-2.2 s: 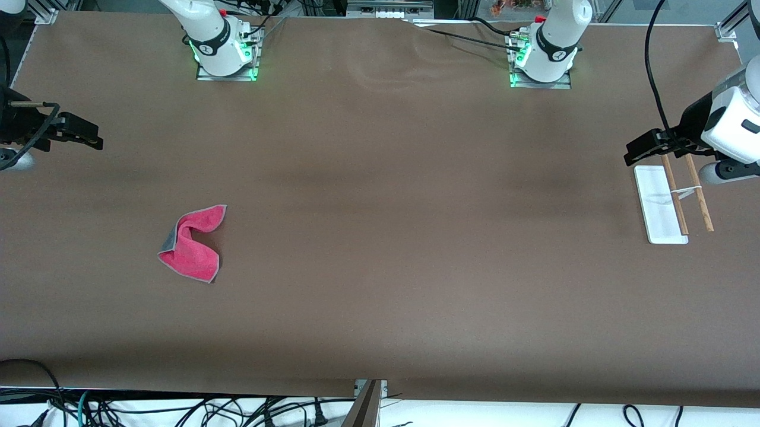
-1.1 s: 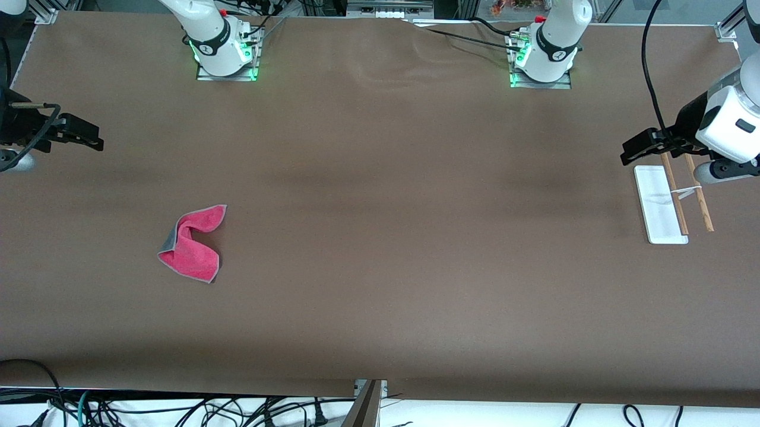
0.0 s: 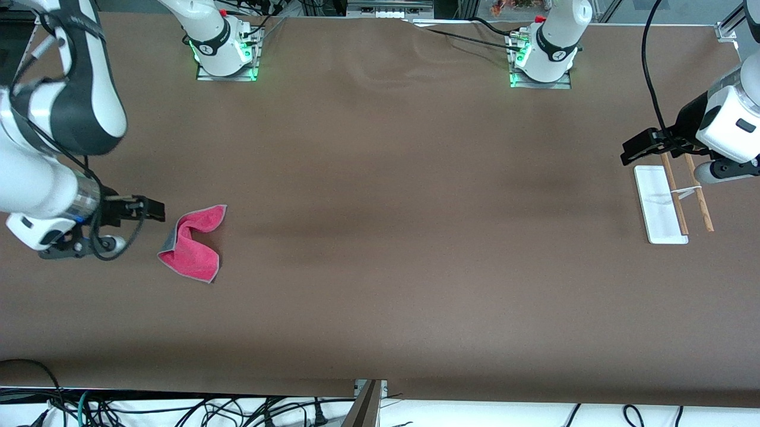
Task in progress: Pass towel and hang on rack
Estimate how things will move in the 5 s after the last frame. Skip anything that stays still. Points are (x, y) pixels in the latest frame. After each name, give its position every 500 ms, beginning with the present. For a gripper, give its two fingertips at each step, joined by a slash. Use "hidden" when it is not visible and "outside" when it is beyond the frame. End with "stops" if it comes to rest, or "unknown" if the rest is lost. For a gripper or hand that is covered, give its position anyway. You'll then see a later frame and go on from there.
pink towel: (194, 244) (194, 244) (194, 244) (194, 244) (194, 244) (196, 242) (218, 249) (286, 258) (360, 231) (391, 214) (403, 206)
robot's right gripper: (117, 221)/(159, 217) (153, 247)/(189, 243) (179, 263)/(211, 259) (191, 269)/(223, 265) (197, 271)/(220, 267) (207, 272)/(208, 272) (211, 273)/(212, 273) (281, 258)/(282, 258) (359, 230)/(360, 230) (396, 205)/(397, 205) (405, 198)/(406, 198)

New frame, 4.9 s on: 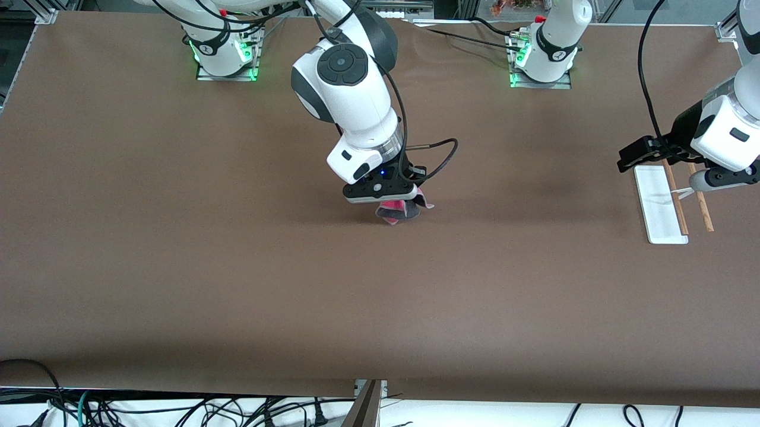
pink towel: (401, 208) (407, 201) (415, 198) (418, 198) (418, 198) (418, 196) (419, 194) (419, 193) (413, 194) (427, 199) (471, 204)
robot's left gripper: (621, 167)/(665, 160) (619, 173)/(663, 166) (614, 177)/(658, 171) (560, 180)/(603, 180) (516, 186)/(555, 199) (479, 179)/(501, 211) (455, 185)/(463, 220) (439, 179)/(445, 213) (431, 184)/(434, 198) (433, 186)/(433, 187) (449, 187)/(449, 189)
robot's right gripper: (403, 200)/(404, 200) (409, 195)/(410, 195) (418, 187)/(419, 187) (420, 186)/(421, 186) (420, 186)/(422, 186) (421, 186)/(422, 186) (421, 185)/(422, 185) (422, 184)/(423, 184) (421, 184)/(422, 184) (419, 185)/(424, 185) (401, 185)/(435, 185)

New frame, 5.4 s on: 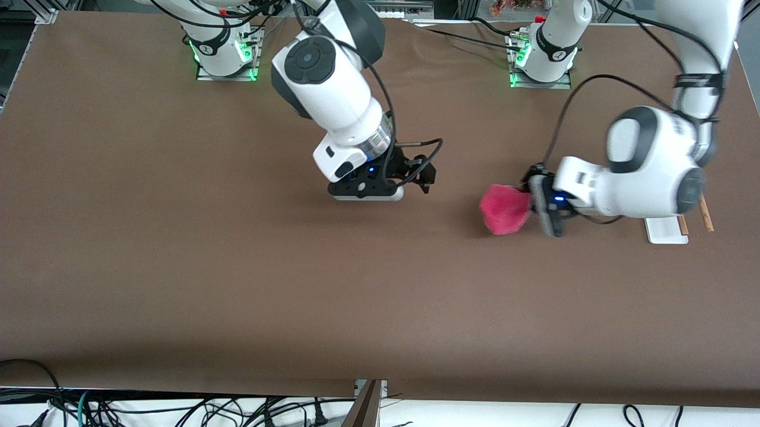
pink towel: (505, 209) (581, 192) (656, 175) (687, 171) (693, 171) stops
robot's left gripper: (517, 191)/(518, 192) (615, 182)/(615, 183) (675, 158)/(675, 159) (698, 151)/(698, 151) (705, 160)/(705, 161) (712, 160)/(712, 162) (715, 149)/(720, 168) (741, 141)/(750, 170) (759, 137)/outside (743, 136)/(759, 165) (693, 127)/(722, 149)
robot's right gripper: (383, 192)/(423, 193) (295, 219)/(336, 217) (214, 233)/(256, 231) (113, 225)/(160, 222) (56, 189)/(104, 188) (54, 179)/(103, 172) (18, 164)/(71, 159) (21, 165)/(74, 160) stops

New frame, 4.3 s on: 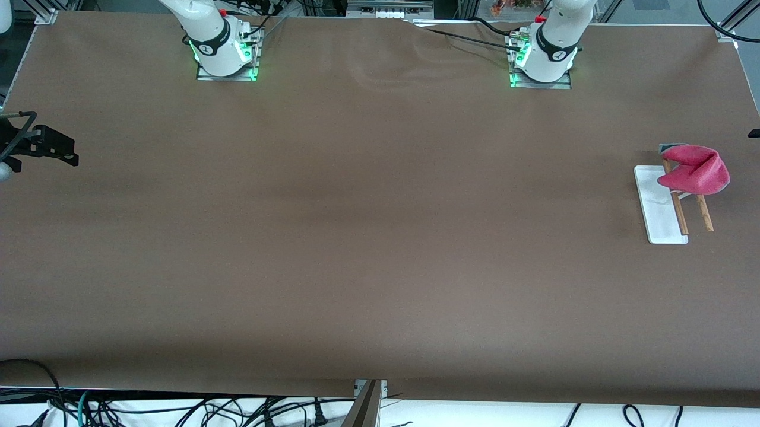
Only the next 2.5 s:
robot's left gripper: (751, 135)/outside (716, 132)/(740, 157) (654, 129)/(690, 144) (604, 129)/(647, 131) (615, 146)/(659, 145) (639, 140)/(684, 138)

